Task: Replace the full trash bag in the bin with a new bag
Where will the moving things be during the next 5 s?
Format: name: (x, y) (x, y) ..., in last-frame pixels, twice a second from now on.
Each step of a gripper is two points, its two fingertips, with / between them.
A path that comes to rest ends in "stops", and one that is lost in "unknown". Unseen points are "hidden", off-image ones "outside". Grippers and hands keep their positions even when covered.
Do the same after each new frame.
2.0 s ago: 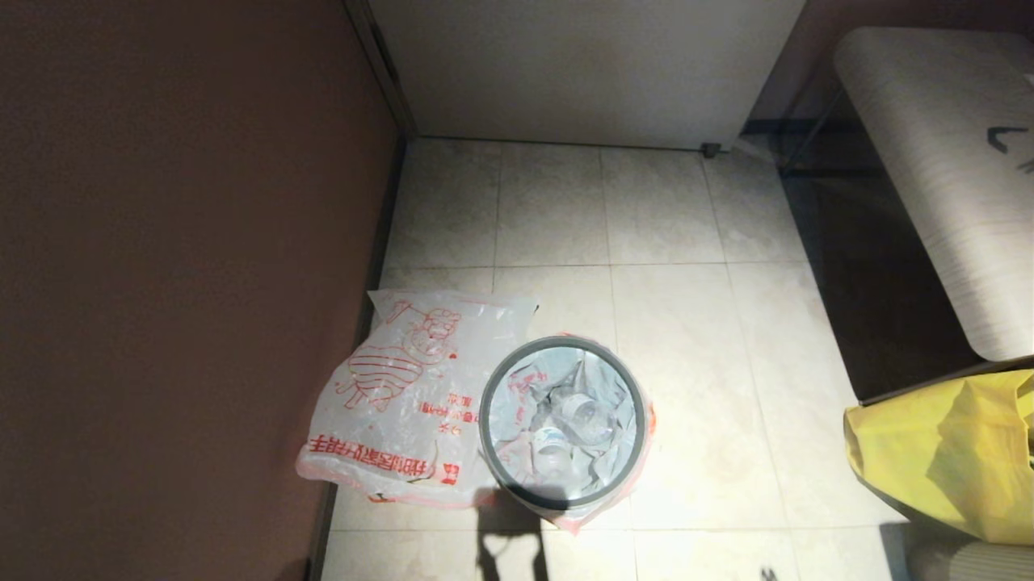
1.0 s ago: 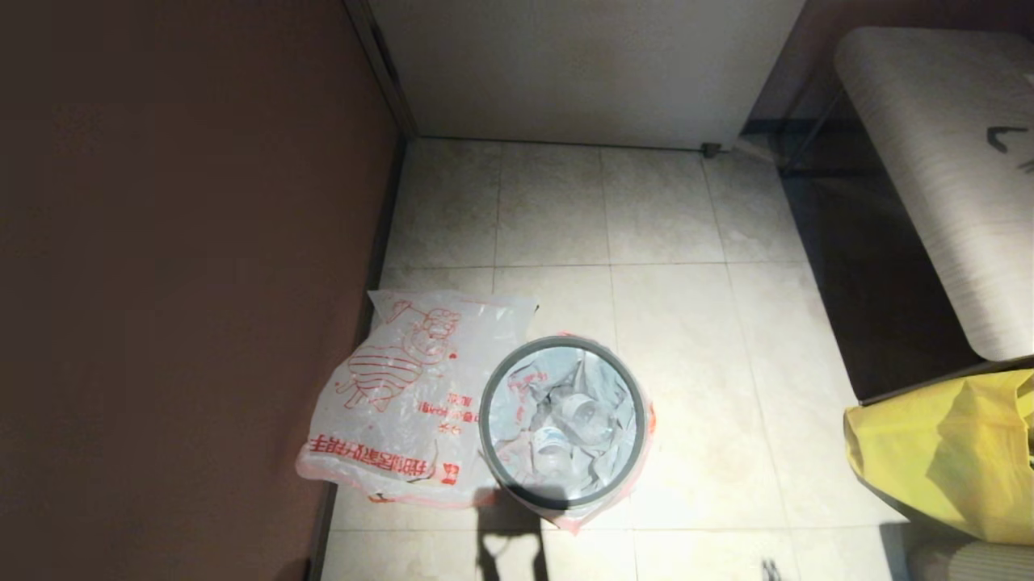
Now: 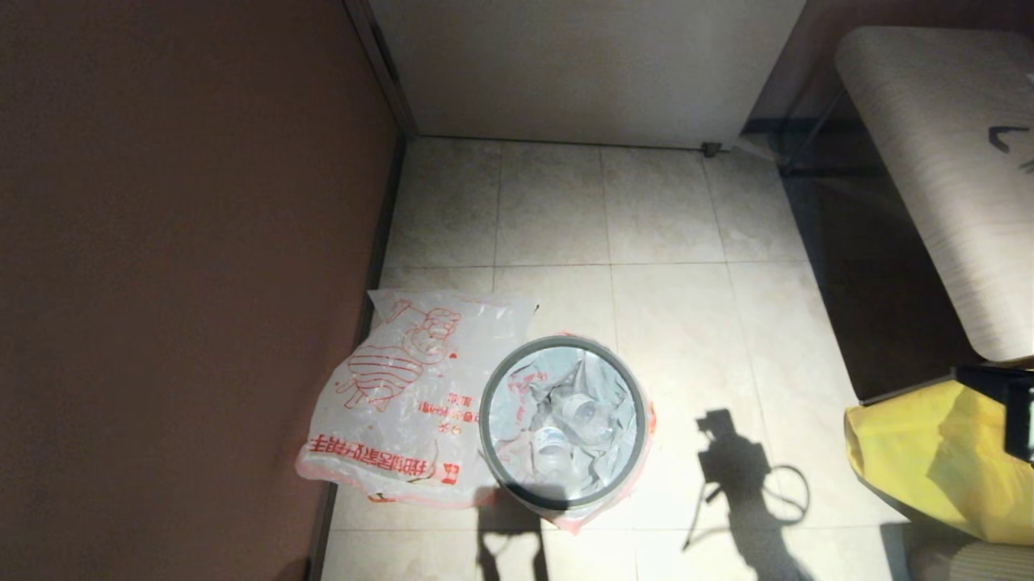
gray bin rim ring: (562, 423) (562, 423) (562, 423) (562, 423) (562, 423) (571, 431) (574, 434) (574, 435) (579, 431) (652, 410) (781, 402)
robot's right gripper: (961, 367)/(963, 366) (765, 414)/(766, 414) (665, 420)/(666, 420) (631, 410)/(669, 402) (626, 408)/(675, 397) (654, 405)/(655, 405) (656, 399)/(658, 398) (655, 391)/(657, 391) (664, 393)/(666, 393) (735, 362)/(737, 362) (895, 386)/(897, 386)

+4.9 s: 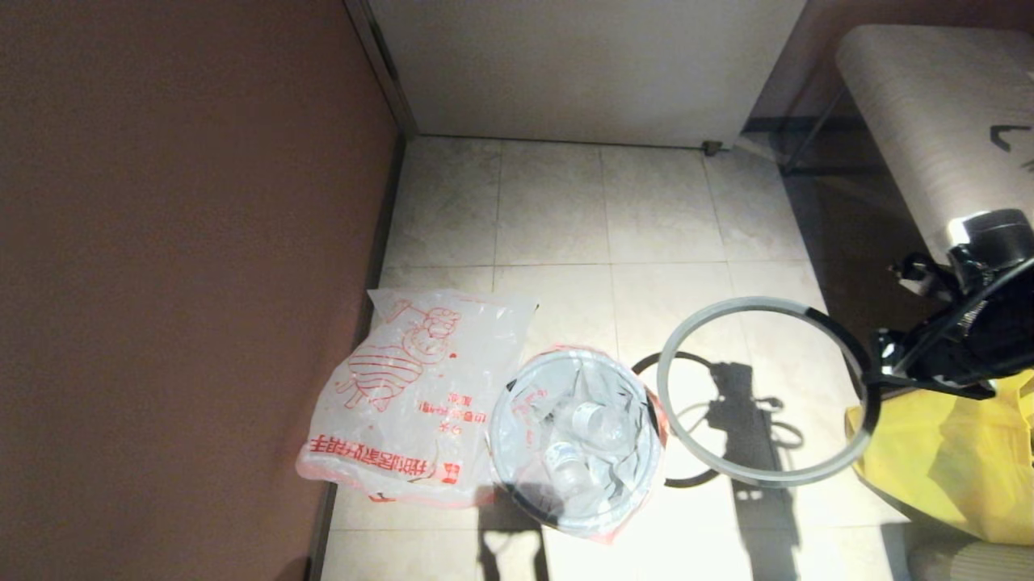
gray bin rim ring: (769, 392) (846, 459) (788, 466) (795, 501) (798, 516) (773, 515) (753, 513) (747, 505) stops
robot's right gripper: (872, 377)/(874, 378) (957, 454)/(960, 454) (879, 453)/(881, 453) (866, 479)/(868, 478) (884, 501)/(886, 500) (842, 493)/(844, 493) (817, 501)/(850, 492) (801, 481)/(823, 474) (750, 439)/(752, 438) (674, 445)/(704, 427) (655, 439)/(696, 416)

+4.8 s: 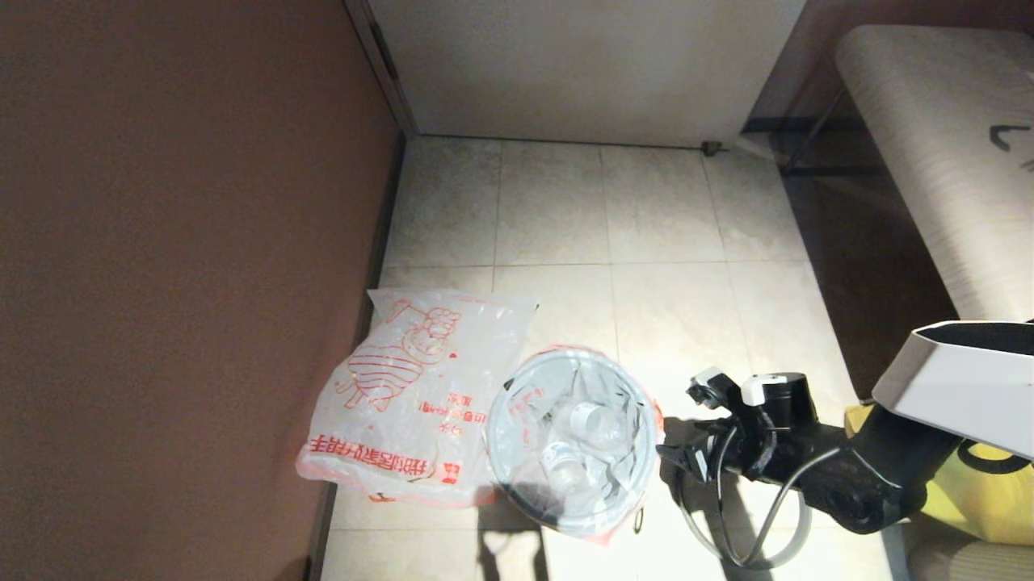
robot's right gripper: (661, 446)/(699, 423) (653, 415)/(698, 394) (650, 396)/(698, 377) (650, 393)/(699, 375) (652, 395)/(700, 376) (681, 374)/(733, 357) (683, 377)/(736, 362) (674, 396)/(727, 384) (670, 394)/(723, 386) (673, 403)/(726, 392) (665, 407)/(717, 397)

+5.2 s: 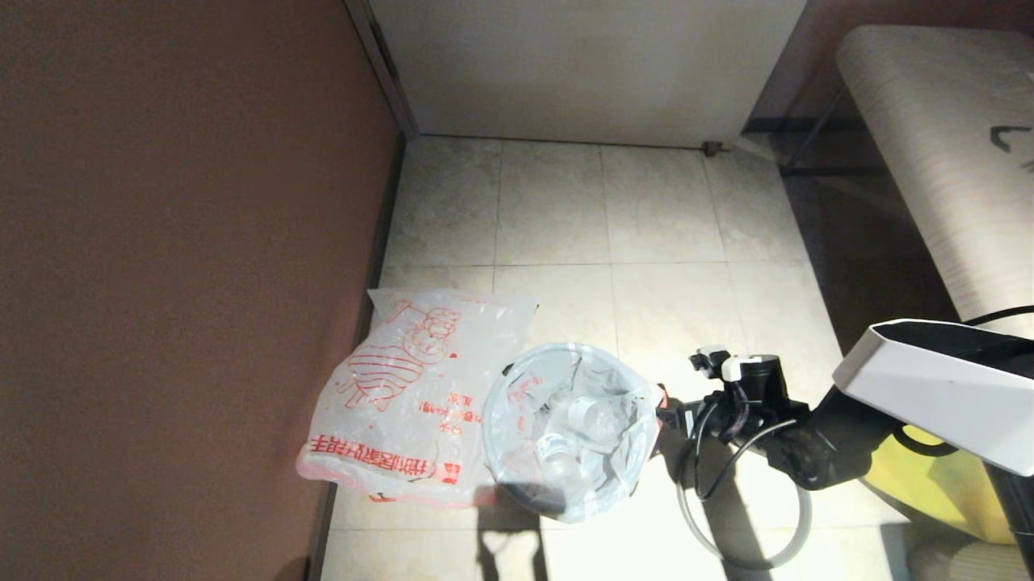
robot's right gripper: (661, 408)/(713, 398) (674, 406)/(727, 394) (672, 404)/(726, 392) (664, 410)/(718, 396) (660, 410)/(713, 398) (647, 409)/(701, 399) (641, 409)/(694, 399) (644, 407)/(695, 396) (664, 404)/(680, 401) (676, 399)/(677, 398) (694, 403)/(695, 403)

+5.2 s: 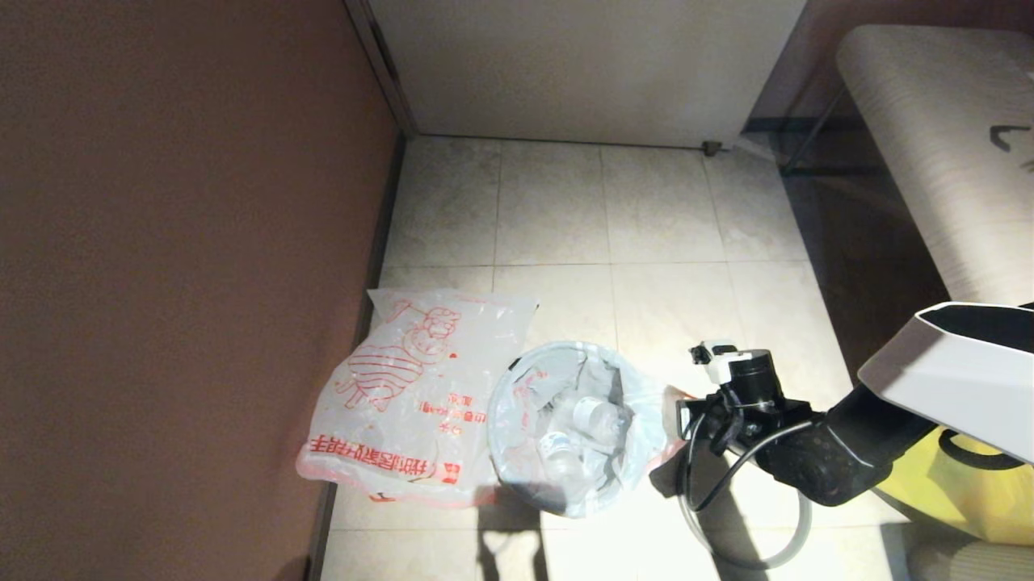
full white trash bag with red drawstring: (582, 429) (582, 428) (579, 428) (577, 428) (575, 428) (572, 428) (565, 428) (565, 429) (564, 431) (552, 434) (554, 436)
robot's right gripper: (695, 402)/(696, 402) (680, 388)/(681, 388) (657, 386)/(658, 386) (630, 388)/(631, 388) (604, 396)/(605, 395) (582, 401)/(583, 401) (556, 405)/(557, 405) (558, 412)/(559, 412) (544, 410)/(545, 410) (531, 400)/(533, 400) (569, 388)/(570, 388)

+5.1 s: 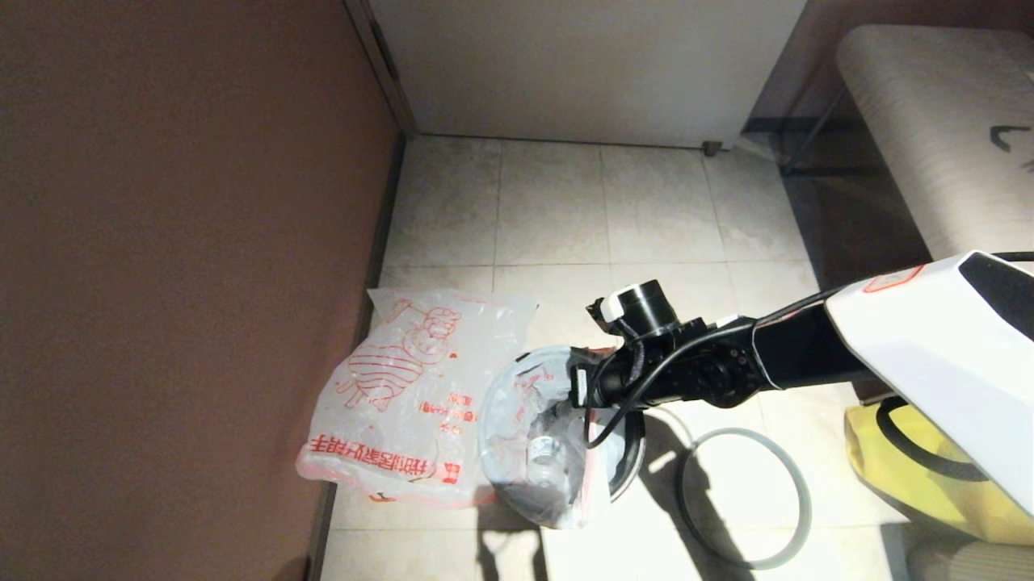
full white trash bag with red drawstring: (554, 436) (578, 433) (582, 426) (581, 420) (578, 414) (575, 409) (576, 412) (579, 420) (586, 428) (605, 404) (623, 381)
black round trash bin: (564, 436) (584, 434) (587, 427) (586, 421) (582, 414) (578, 407) (580, 401) (581, 409) (581, 428) (586, 434) (591, 440)
robot's right gripper: (574, 391)/(575, 391) (613, 407)/(614, 407) (624, 391)/(625, 391) (611, 380)/(612, 380) (617, 381)/(618, 381) (629, 386)/(630, 386) (640, 407)/(641, 407) (658, 427)/(659, 427) (656, 442)/(657, 441) (656, 376)/(658, 375) (692, 270)/(694, 270)

